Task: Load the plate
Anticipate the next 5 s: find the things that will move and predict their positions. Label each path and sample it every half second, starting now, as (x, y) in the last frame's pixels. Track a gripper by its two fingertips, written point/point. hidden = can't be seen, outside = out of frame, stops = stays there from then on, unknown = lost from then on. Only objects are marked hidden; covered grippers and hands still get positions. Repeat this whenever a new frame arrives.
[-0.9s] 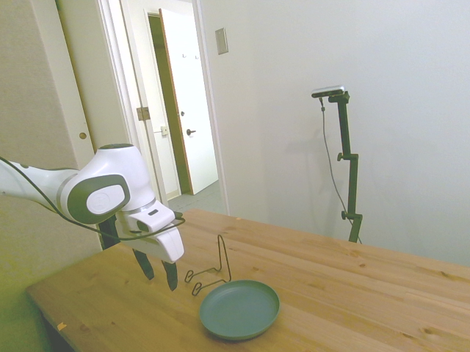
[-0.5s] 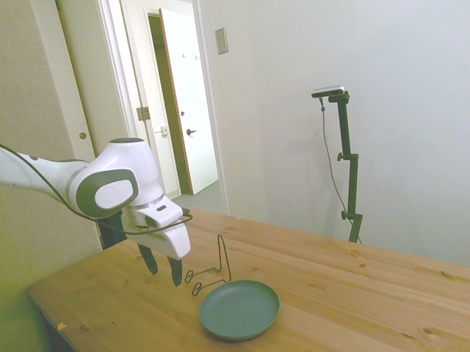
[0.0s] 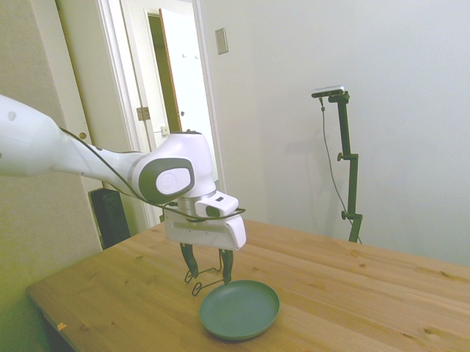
green plate: (239, 310) (239, 310) (239, 310) (239, 310) (239, 310) (239, 310) (234, 312) (226, 311) (214, 304) (202, 296) (208, 271)
gripper: (227, 280)/(199, 274) (245, 280)/(214, 279) (280, 280)/(247, 280) (290, 287)/(257, 286) (278, 296)/(249, 293) (275, 296)/(250, 294) (267, 297)/(254, 296) (261, 299)/(258, 298) (261, 296)/(261, 296) (237, 274)/(237, 274) (228, 230)/(228, 230)

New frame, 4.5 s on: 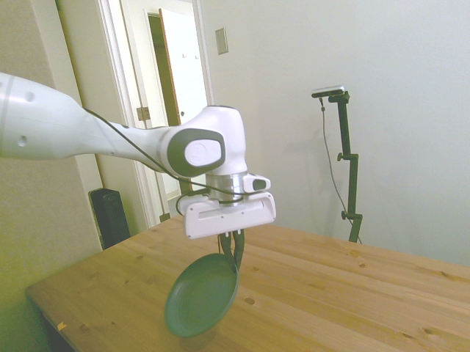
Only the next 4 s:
green plate: (201, 296) (209, 268) (216, 241) (214, 241) (211, 241) (209, 241) (210, 243) (209, 247) (209, 249)
gripper: (235, 269)/(235, 269) (230, 229)/(230, 229) (235, 215)/(235, 215) (218, 213)/(218, 213) (218, 205)/(218, 205) (216, 213)/(216, 213) (216, 215)/(216, 215) (216, 221)/(216, 221) (219, 223)/(219, 223)

